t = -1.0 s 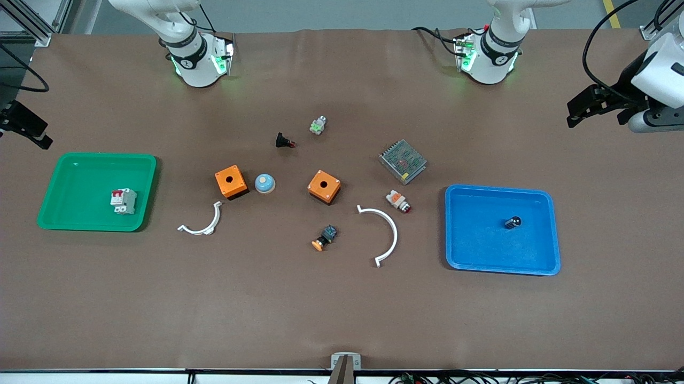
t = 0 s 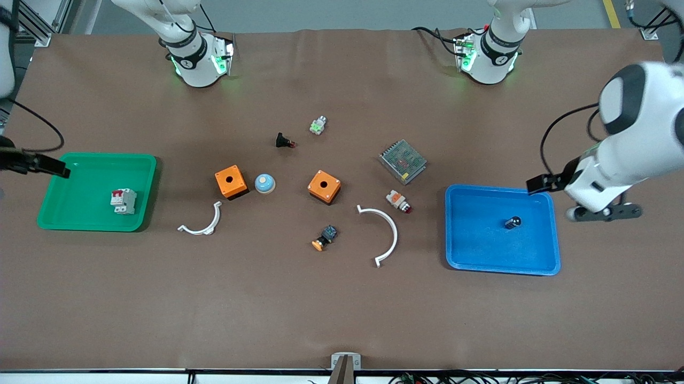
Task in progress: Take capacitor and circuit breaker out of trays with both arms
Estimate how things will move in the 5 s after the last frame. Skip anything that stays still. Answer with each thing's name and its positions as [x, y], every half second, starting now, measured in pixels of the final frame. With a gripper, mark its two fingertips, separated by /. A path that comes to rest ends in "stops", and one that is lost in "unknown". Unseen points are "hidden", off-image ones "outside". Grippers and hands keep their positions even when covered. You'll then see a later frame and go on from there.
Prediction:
white circuit breaker with red switch: [123, 201] [123, 201] [123, 201] [123, 202] [123, 212] [156, 225] [201, 236] [226, 243] stops
small black cylindrical capacitor: [513, 222] [513, 222] [513, 222] [513, 222] [512, 222] [484, 213] [452, 202] hidden hidden hidden hidden
robot's left gripper: [531, 191]/[568, 188] [503, 213]/[534, 212] [510, 222]/[536, 220] [505, 225]/[525, 223] [507, 225]/[517, 224] [490, 221]/[501, 219] [428, 200]/[439, 198] [370, 170]/[379, 166] [347, 161]/[355, 157] [342, 169]/[357, 162] [363, 196]/[389, 180]
robot's right gripper: [28, 169]/[66, 173] [83, 196]/[114, 198] [94, 204]/[122, 205] [114, 201]/[128, 202] [110, 209]/[121, 210] [143, 227]/[155, 229] [203, 234]/[214, 237] [214, 240]/[228, 244] [181, 240]/[209, 248] [107, 231]/[139, 237] [64, 201]/[102, 205]

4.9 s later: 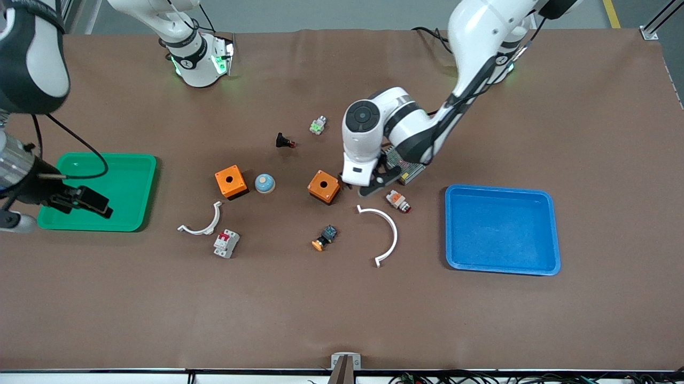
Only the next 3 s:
robot's left gripper: [350, 186]/[374, 172] [447, 219]/[481, 203] [542, 189]/[586, 180] [585, 144]/[630, 141] [580, 119]/[626, 117] [575, 120]/[620, 118] [577, 124]/[623, 122]
robot's right gripper: [72, 209]/[108, 214] [32, 175]/[74, 180] [34, 155]/[74, 162] stops

